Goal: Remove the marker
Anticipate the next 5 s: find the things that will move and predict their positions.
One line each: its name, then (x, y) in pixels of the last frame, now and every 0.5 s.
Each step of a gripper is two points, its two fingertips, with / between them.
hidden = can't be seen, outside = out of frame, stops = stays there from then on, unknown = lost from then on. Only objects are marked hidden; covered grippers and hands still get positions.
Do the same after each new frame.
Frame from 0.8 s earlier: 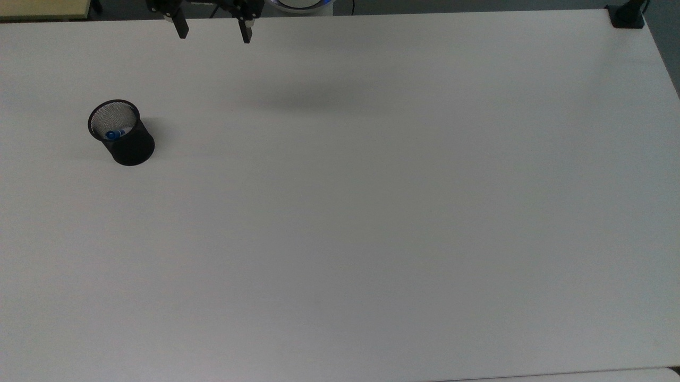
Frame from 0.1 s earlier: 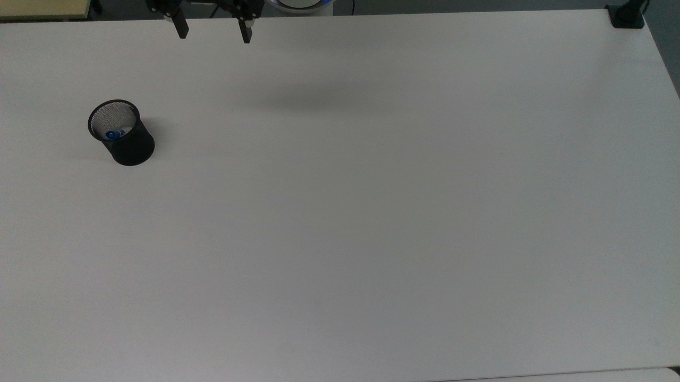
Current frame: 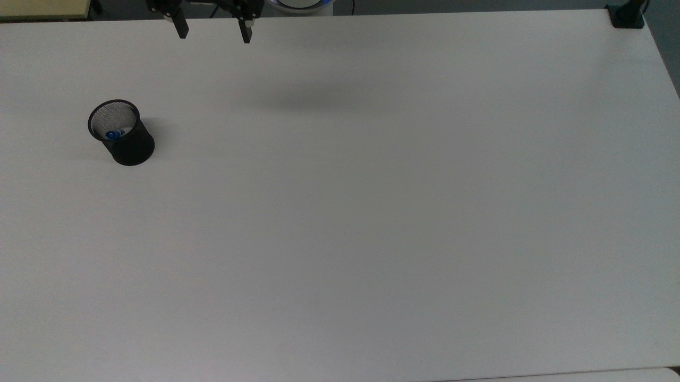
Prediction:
blue and white marker: (123, 137) (123, 137) (123, 137) (123, 137) (123, 137) (123, 137) (123, 137) (122, 136) (108, 115) (124, 72) (187, 83)
gripper: (187, 34)/(245, 38) (178, 32)/(236, 36) (140, 32)/(201, 32) (78, 59)/(137, 65) (69, 104)/(121, 112) (80, 124)/(123, 131) (89, 136)/(126, 142) (104, 141)/(115, 143) (92, 128)/(103, 130) (83, 56)/(96, 58) (184, 100)/(195, 100)

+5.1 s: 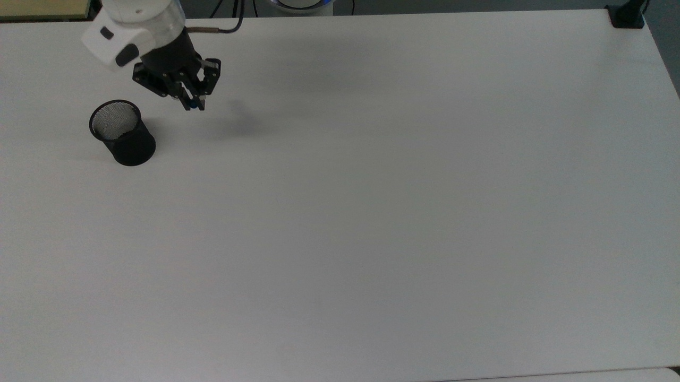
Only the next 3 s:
blue and white marker: (198, 88) (207, 123) (214, 143) (218, 147) stops
gripper: (189, 108)/(200, 107) (196, 149)/(206, 149) (201, 168)/(211, 169) (203, 176)/(223, 176) (182, 163)/(225, 167) (166, 78)/(220, 83) outside/(249, 5)

